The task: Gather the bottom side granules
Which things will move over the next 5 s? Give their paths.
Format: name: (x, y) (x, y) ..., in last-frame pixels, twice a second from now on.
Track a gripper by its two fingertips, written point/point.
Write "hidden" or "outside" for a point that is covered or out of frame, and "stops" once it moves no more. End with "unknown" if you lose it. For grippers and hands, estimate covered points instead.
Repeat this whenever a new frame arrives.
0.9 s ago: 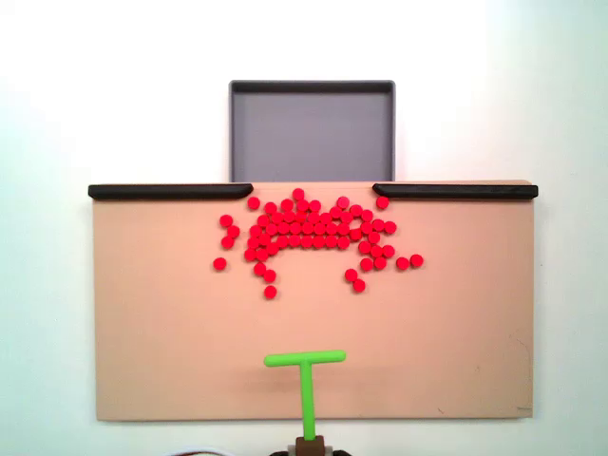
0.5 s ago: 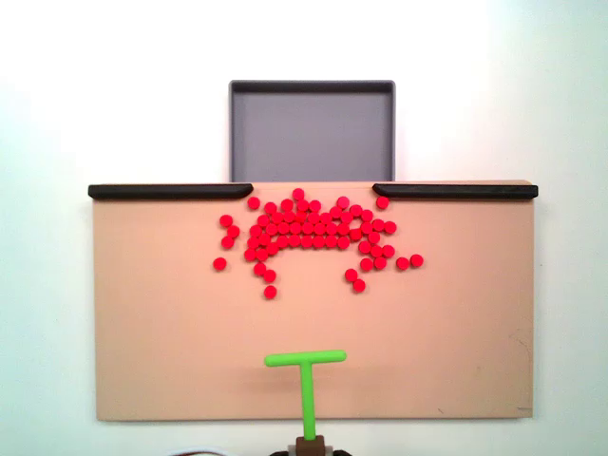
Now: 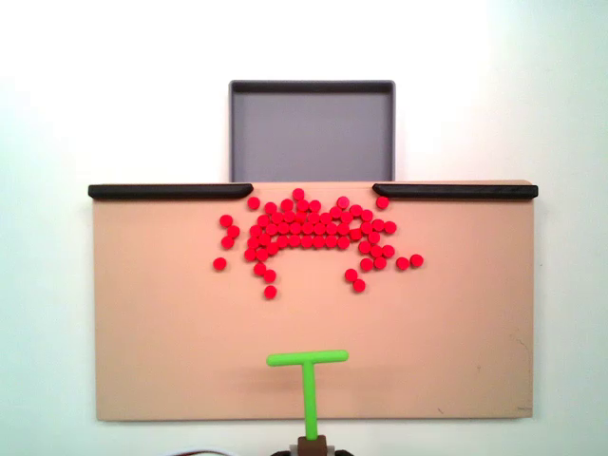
green T-shaped pusher: (310, 416) (310, 413) (301, 409) (291, 404) (282, 400) (275, 388) (273, 369) (268, 353) (263, 336) (258, 316) (260, 322)
red granule: (270, 293) (270, 293) (270, 293) (270, 293) (270, 293) (270, 293) (270, 292) (270, 291) (266, 275) (264, 255) (262, 249)
red granule: (269, 276) (269, 276) (269, 276) (269, 276) (269, 276) (269, 276) (269, 276) (269, 276) (272, 265) (276, 255) (275, 249)
red granule: (259, 270) (259, 270) (259, 270) (259, 270) (259, 270) (259, 270) (259, 270) (259, 270) (258, 267) (251, 255) (246, 249)
red granule: (250, 255) (250, 255) (250, 255) (250, 255) (250, 255) (250, 255) (250, 255) (250, 255) (250, 255) (241, 248) (236, 243)
red granule: (261, 256) (261, 256) (261, 256) (261, 256) (261, 256) (261, 256) (261, 256) (261, 256) (261, 256) (257, 245) (254, 240)
black robot gripper: (289, 452)/(337, 451) (289, 449)/(337, 447) (280, 444)/(327, 442) (270, 439)/(316, 437) (261, 433)/(306, 432) (254, 416)/(295, 416) (253, 395)/(293, 396) (247, 378)/(288, 378) (242, 361)/(283, 362) (237, 340)/(278, 341) (240, 346)/(280, 347)

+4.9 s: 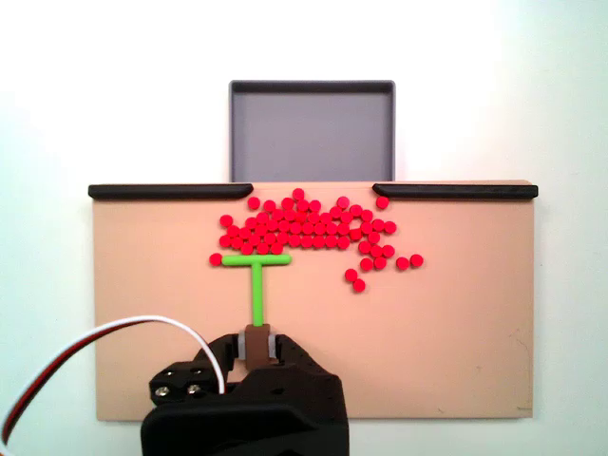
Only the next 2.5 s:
green T-shaped pusher: (257, 311) (273, 367) (293, 372) (314, 378) (332, 380) (333, 379)
black robot gripper: (237, 334)/(277, 335) (252, 393)/(293, 393) (272, 401)/(315, 401) (292, 408)/(338, 409) (312, 410)/(357, 410) (312, 410)/(358, 410)

